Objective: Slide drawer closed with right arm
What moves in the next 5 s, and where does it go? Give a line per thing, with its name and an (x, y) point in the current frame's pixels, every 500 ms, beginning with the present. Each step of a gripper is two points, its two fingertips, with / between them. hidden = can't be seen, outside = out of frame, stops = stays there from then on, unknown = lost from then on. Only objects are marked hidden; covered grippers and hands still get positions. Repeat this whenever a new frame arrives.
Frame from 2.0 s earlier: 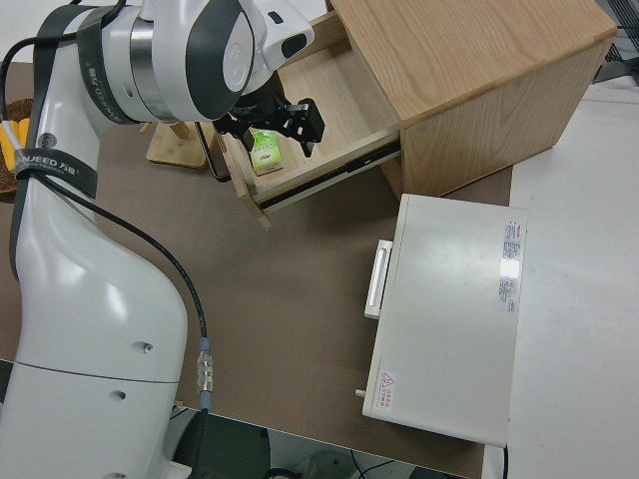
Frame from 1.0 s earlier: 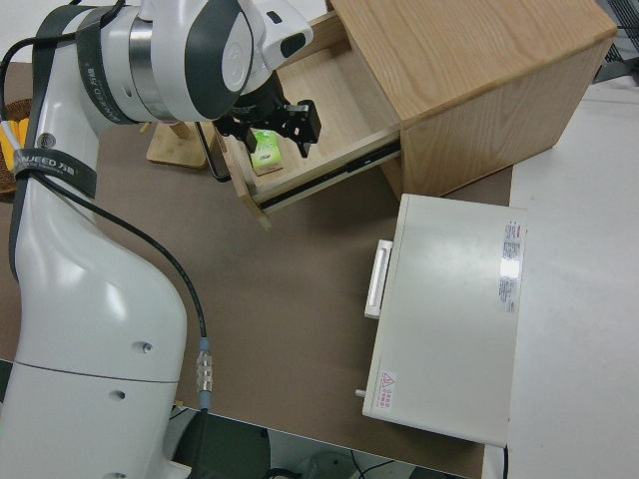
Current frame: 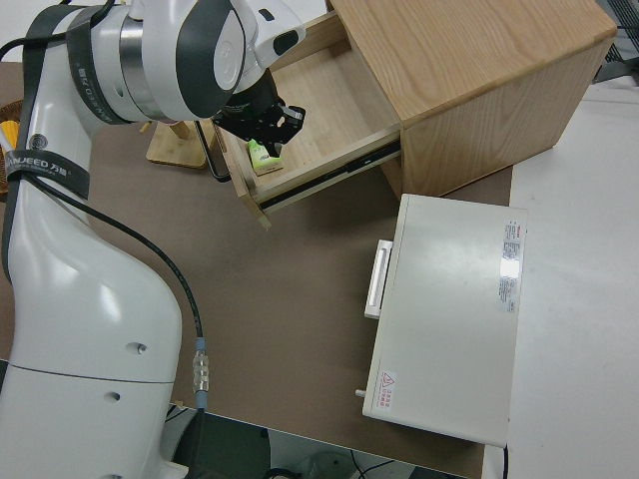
wooden drawer with black handle: (302, 118) (302, 118) (302, 118) (302, 118) (302, 118) (302, 118) (302, 118) (312, 113) (323, 107) (348, 95) (371, 85)
small green packet: (265, 151) (265, 151) (265, 151) (265, 151) (265, 151) (265, 151) (265, 151) (275, 146) (287, 140) (313, 128) (336, 117)
black two-finger gripper: (273, 156)/(277, 157) (215, 145)/(218, 146) (178, 155)/(182, 154) (144, 166)/(148, 163) (151, 180)/(155, 176) (170, 184)/(175, 180) (191, 178)/(196, 174) (209, 173)/(214, 169) (226, 169)/(231, 165) (254, 159)/(259, 155) (278, 151)/(283, 147)

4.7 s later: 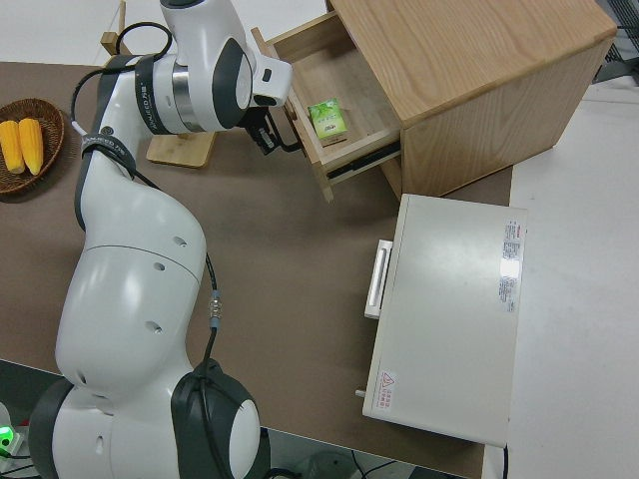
wooden drawer with black handle: (362, 89) (379, 81) (401, 72) (422, 62) (433, 56) stops
small green packet: (327, 121) (344, 113) hidden hidden hidden hidden hidden hidden hidden hidden hidden
black two-finger gripper: (269, 154)/(274, 150) (286, 148)/(291, 144) (310, 142)/(315, 138) (333, 136)/(338, 132) (344, 134)/(349, 129) (342, 133)/(347, 129) (333, 135)/(338, 131) (280, 149)/(285, 145) (245, 144)/(249, 140) (239, 147)/(250, 145) (237, 150)/(257, 151)

